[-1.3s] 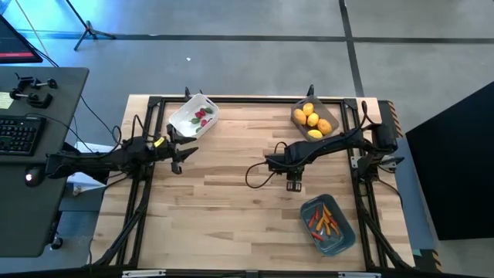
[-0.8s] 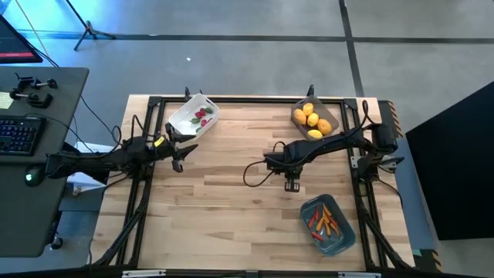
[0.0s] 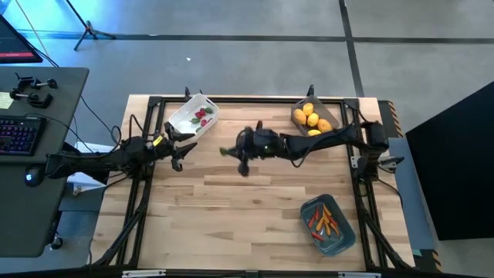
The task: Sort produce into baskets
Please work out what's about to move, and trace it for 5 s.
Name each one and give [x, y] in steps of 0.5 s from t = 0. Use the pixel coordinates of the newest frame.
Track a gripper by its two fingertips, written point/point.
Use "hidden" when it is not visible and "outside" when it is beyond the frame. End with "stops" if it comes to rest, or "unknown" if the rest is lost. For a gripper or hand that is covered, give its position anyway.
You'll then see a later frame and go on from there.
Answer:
red radish with green leaves: [226, 152] [204, 121] [198, 114] [198, 116] stops
robot's left gripper: [195, 135]/[197, 143] [195, 135]/[196, 142] [194, 134]/[195, 142] [193, 134]/[195, 141] [193, 133]/[195, 141] [193, 133]/[195, 141] [193, 132]/[195, 140] [193, 132]/[195, 139] [193, 131]/[196, 137] [193, 133]/[193, 133] [189, 134]/[189, 134]
robot's right gripper: [227, 154]/[227, 154] [206, 122]/[206, 122] [197, 113]/[197, 113] [198, 114]/[199, 114] [198, 118]/[201, 114] [202, 119]/[202, 119] [231, 129]/[231, 129] [272, 133]/[272, 133] [301, 135]/[301, 135] [314, 137]/[314, 137] [316, 135]/[316, 135]

